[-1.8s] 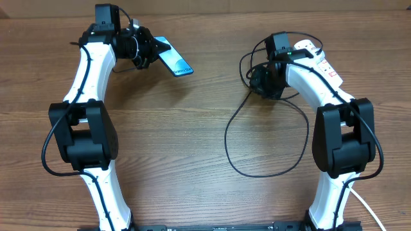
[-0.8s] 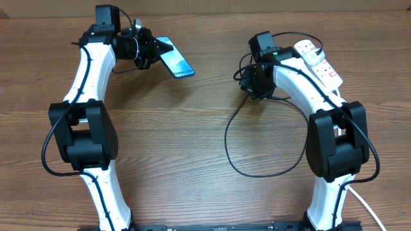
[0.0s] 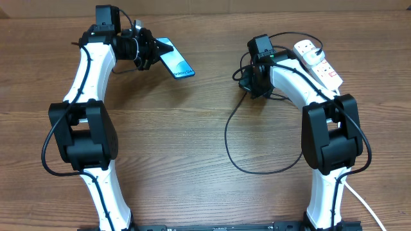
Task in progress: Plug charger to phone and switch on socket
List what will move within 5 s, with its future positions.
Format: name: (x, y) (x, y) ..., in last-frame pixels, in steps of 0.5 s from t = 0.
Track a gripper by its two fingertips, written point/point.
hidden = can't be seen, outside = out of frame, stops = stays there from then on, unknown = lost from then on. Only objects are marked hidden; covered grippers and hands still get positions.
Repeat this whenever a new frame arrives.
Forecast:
blue-screen Galaxy smartphone: (175, 58) (175, 59) (175, 60) (175, 61) (175, 58) (171, 48) stops
black charging cable: (272, 101) (273, 107) (274, 106) (275, 107) (270, 109) (258, 108) (256, 107) stops
robot's left gripper: (171, 51)/(171, 51) (171, 51)/(171, 51) (171, 53)/(171, 53) (171, 53)/(171, 53) (173, 48)/(173, 48) (173, 36)/(173, 36) stops
robot's right gripper: (249, 90)/(249, 90) (231, 108)/(234, 108) (230, 101)/(236, 101) (240, 100)/(240, 100) (216, 109)/(216, 109) (192, 100)/(192, 100) (188, 94)/(188, 94) (182, 95)/(182, 95) stops

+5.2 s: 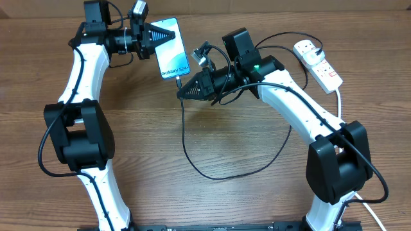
blue-screen Galaxy smartphone: (170, 48) (173, 49) (173, 48) (174, 50) (176, 51) (176, 52) (179, 54) (181, 71) (175, 90) (171, 101) (173, 105)
robot's left gripper: (174, 36)/(174, 36) (177, 37)/(177, 37) (177, 37)/(177, 37) (178, 39)/(178, 39) (181, 40)/(181, 40) (181, 42)/(181, 42) (187, 43)/(187, 43) (185, 56)/(185, 56) (179, 87)/(179, 87) (178, 97)/(178, 97) (171, 99)/(178, 97)
robot's right gripper: (180, 96)/(180, 96) (180, 94)/(180, 94) (182, 88)/(182, 88) (182, 88)/(182, 88) (183, 90)/(183, 90) (183, 89)/(183, 89) (191, 79)/(195, 81) (223, 83)/(231, 86) (233, 89)/(243, 91) (230, 92)/(242, 94) (230, 93)/(242, 94)

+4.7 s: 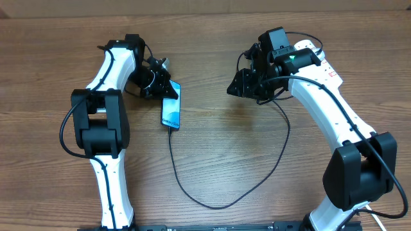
blue-screen Galaxy smartphone: (171, 104) (175, 105) (179, 106) stops
robot's left gripper: (175, 97)/(176, 97) (170, 100)/(176, 97) (161, 102)/(170, 99) (137, 54)/(149, 52) (112, 46)/(148, 41) stops
robot's right gripper: (230, 92)/(242, 94) (230, 93)/(243, 94) (230, 93)/(243, 94) (260, 71)/(278, 75) (336, 44)/(363, 62) (332, 56)/(356, 73) (330, 60)/(353, 76) (326, 62)/(350, 76) stops

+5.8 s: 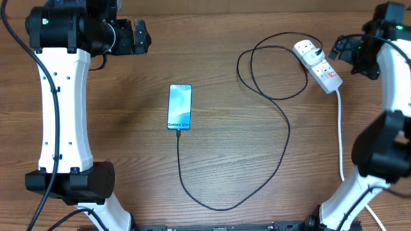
robot's left gripper: (111, 46)/(147, 41) (111, 46)/(147, 41) (111, 46)/(147, 41) (111, 46)/(147, 41) (111, 46)/(147, 41) (111, 46)/(147, 41) (111, 46)/(147, 41) (111, 46)/(147, 41) (105, 29)/(143, 26) (106, 65)/(146, 74) (109, 106)/(148, 116)
robot's right gripper: (332, 55)/(361, 69) (333, 63)/(373, 76) (340, 104)/(384, 116) (333, 100)/(377, 104) (306, 112)/(344, 108) (295, 126)/(330, 121) (289, 130)/(322, 127) stops

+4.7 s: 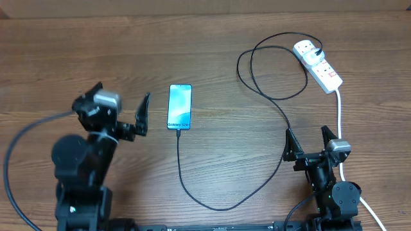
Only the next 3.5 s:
robot's left gripper: (104, 83)/(144, 93) (110, 117)/(149, 125) (113, 127)/(150, 134) (118, 132)/(152, 138) stops

